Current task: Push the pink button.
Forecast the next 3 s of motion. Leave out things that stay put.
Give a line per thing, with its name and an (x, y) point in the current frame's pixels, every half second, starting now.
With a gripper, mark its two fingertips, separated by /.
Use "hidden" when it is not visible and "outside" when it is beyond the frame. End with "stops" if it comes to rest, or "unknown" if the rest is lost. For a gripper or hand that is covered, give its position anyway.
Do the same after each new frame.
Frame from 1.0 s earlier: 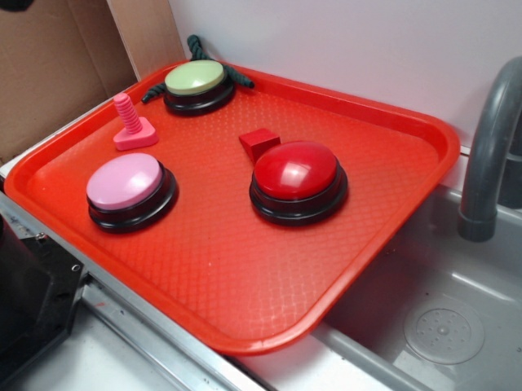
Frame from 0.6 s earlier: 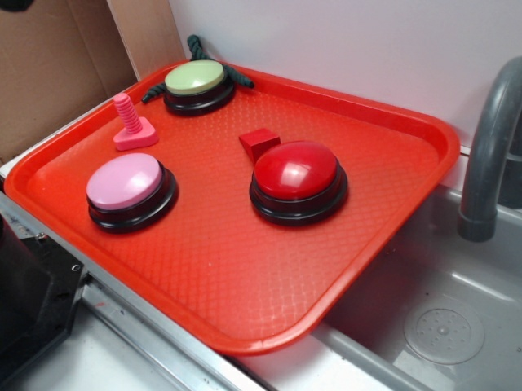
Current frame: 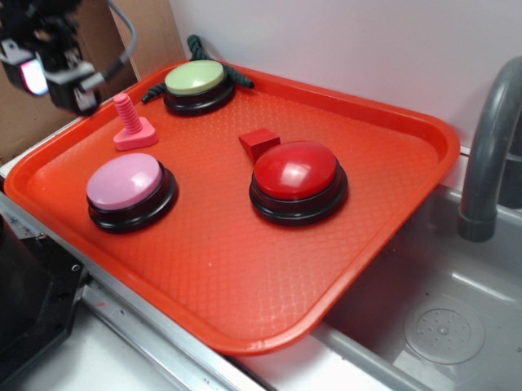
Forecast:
robot's right gripper: (55, 96)/(92, 113) (109, 140)/(154, 165) (111, 170)/(157, 190) (78, 153)/(126, 174) (49, 113)/(99, 134) (43, 107)/(92, 127) (40, 105)/(89, 124)

